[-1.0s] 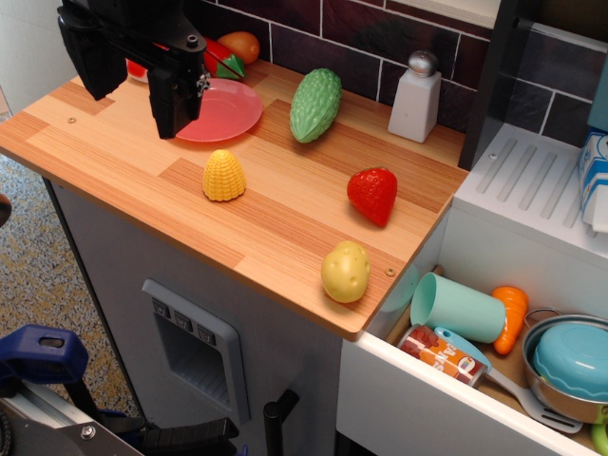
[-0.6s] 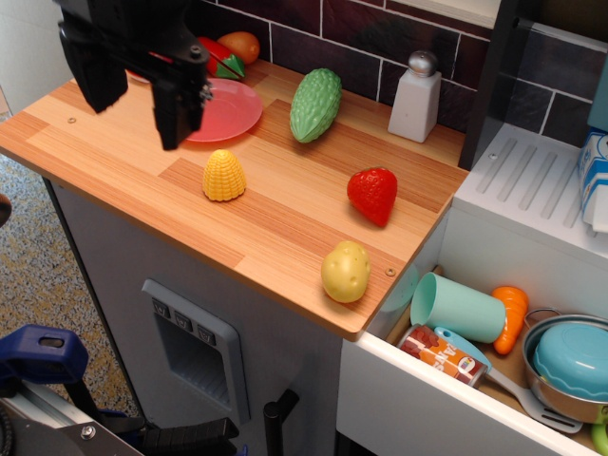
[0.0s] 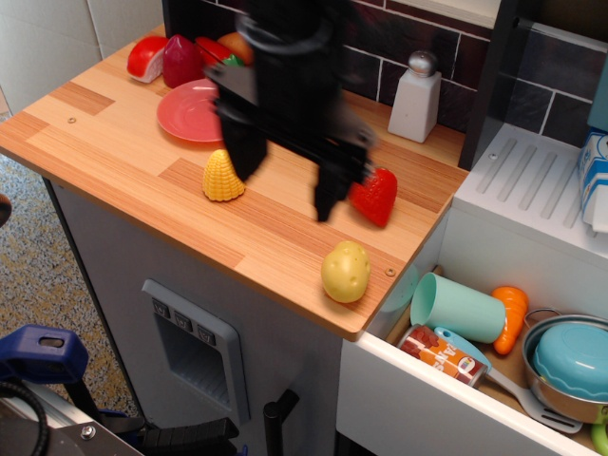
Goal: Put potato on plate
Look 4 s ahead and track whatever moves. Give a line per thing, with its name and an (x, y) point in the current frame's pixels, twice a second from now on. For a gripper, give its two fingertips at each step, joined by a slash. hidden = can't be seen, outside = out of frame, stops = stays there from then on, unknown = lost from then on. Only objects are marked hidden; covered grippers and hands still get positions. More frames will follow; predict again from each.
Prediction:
yellow toy potato: (346, 272) (346, 272) (346, 272) (352, 275) (347, 267) (314, 218) (237, 65) (210, 75) (199, 91)
black robot gripper: (243, 180)/(322, 219) (303, 238)/(379, 272) (321, 264)/(395, 293) (319, 275)/(390, 301) (313, 271)/(377, 294) (288, 218)/(341, 242) (216, 66)/(260, 96) (196, 72)/(229, 101) (179, 84)/(209, 114)

